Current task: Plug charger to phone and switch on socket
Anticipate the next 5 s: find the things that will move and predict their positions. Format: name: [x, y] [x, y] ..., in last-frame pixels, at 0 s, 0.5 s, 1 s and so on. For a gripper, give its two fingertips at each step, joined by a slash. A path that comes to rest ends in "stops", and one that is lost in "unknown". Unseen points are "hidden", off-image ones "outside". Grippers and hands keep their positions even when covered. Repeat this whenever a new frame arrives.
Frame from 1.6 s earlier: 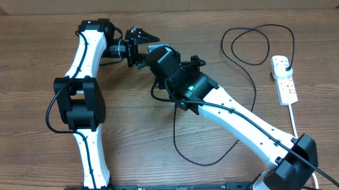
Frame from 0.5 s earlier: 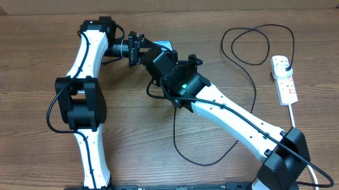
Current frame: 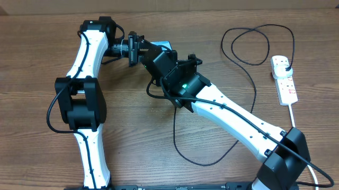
blue Galaxy smartphone: [163, 60] [151, 57] [139, 55] [128, 52] [124, 50] [120, 48] [120, 48] [135, 40] [142, 30] [145, 26] [148, 27]
black charger cable: [251, 80] [251, 80] [251, 80] [251, 80] [251, 80] [251, 80] [251, 80] [251, 78] [249, 73] [246, 70] [246, 69]
robot's left gripper: [161, 53]/[161, 48] [161, 51]/[161, 51] [159, 47]/[159, 47] [120, 46]/[120, 46] [117, 47]/[117, 47] [118, 47]/[118, 47] [118, 47]/[118, 47] [133, 42]/[134, 42] [146, 27]/[146, 27] [146, 26]/[146, 26] [149, 28]/[149, 28]
robot's right gripper: [162, 58]/[162, 59] [159, 42]/[163, 69] [205, 51]/[229, 68] [186, 96]/[202, 100] [170, 102]/[183, 104] [176, 109]/[182, 110] [177, 110]/[179, 110] [176, 105]/[176, 105] [164, 81]/[164, 81] [155, 75]/[155, 75] [155, 73]/[155, 73]

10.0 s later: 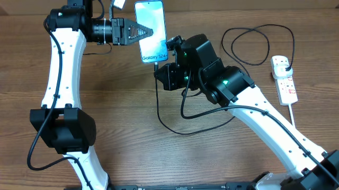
blue Galaxy smartphone: [151, 32] [151, 32] [151, 32] [150, 33] [150, 35] [129, 43] [123, 43] [115, 45] [105, 48] [100, 50] [100, 50]
robot's left gripper: [153, 34]/[154, 34] [153, 34]/[153, 34] [153, 34]/[153, 34] [153, 35]/[154, 35] [151, 37]/[151, 37] [129, 42]/[129, 42] [122, 43]/[122, 43] [120, 43]/[120, 43] [96, 48]/[96, 48] stops
robot's right gripper: [158, 74]/[158, 74] [158, 74]/[158, 74] [158, 74]/[158, 74] [157, 74]/[157, 74] [157, 73]/[159, 73] [158, 73]/[181, 75] [159, 55]/[185, 60] [151, 42]/[174, 47] [143, 70]/[160, 71] [149, 71]/[161, 71] [146, 73]/[152, 73]

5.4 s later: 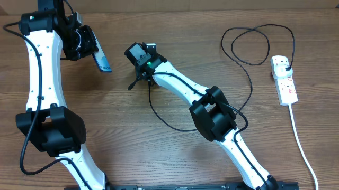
blue Galaxy smartphone: [100, 50] [105, 42] [113, 25] [121, 4] [113, 2] stops
robot's left gripper: [96, 48]/[96, 48] [98, 46]/[98, 46] outside outside outside stops
robot's right gripper: [148, 72]/[154, 72] [151, 72]/[151, 72] [162, 38]/[162, 38] [154, 64]/[154, 64] [164, 99]/[185, 96] [167, 122]/[182, 113] [177, 121]/[177, 121] [211, 126]/[211, 126] [200, 112]/[223, 112] [189, 66]/[209, 71] [198, 76]/[206, 80]

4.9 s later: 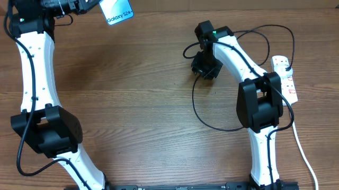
blue Galaxy smartphone: [112, 2] [112, 2] [112, 2] [112, 2] [112, 2] [112, 2] [112, 2] [114, 3] [123, 4] [139, 7] [115, 8]
black charger cable: [245, 68] [247, 68] [252, 71] [254, 72] [254, 72] [254, 72] [254, 72] [250, 70] [246, 67] stops
robot's left gripper: outside outside outside outside outside outside outside outside outside outside [115, 4]/[115, 4]
robot's right gripper: [198, 75]/[206, 79] [199, 81]/[199, 81] [184, 129]/[184, 129] [178, 132]/[202, 127] [175, 98]/[184, 98] [175, 107]/[182, 107] [175, 109]/[179, 109] [175, 110]/[175, 110] [161, 76]/[161, 76] [167, 74]/[184, 74] [163, 73]/[177, 74]

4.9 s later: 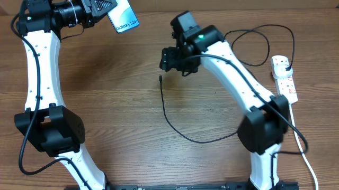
blue Galaxy smartphone: [117, 7] [110, 9] [106, 11] [106, 11] [109, 6] [126, 8] stops
black charger cable: [246, 68] [246, 68] [246, 68] [246, 68] [243, 66] [238, 64] stops
robot's left gripper: [116, 4]/[116, 4] [107, 6]/[107, 6] [106, 7]/[106, 6] [106, 7]/[106, 7] outside [126, 2]/[126, 2] stops
robot's right gripper: [163, 69]/[180, 70] [159, 80]/[168, 80] [161, 82]/[167, 82] [162, 83]/[162, 83] [151, 76]/[151, 76] [134, 56]/[134, 56] [140, 44]/[140, 44] [139, 45]/[139, 45] [139, 42]/[139, 42] [139, 41]/[139, 41] [142, 37]/[142, 37]

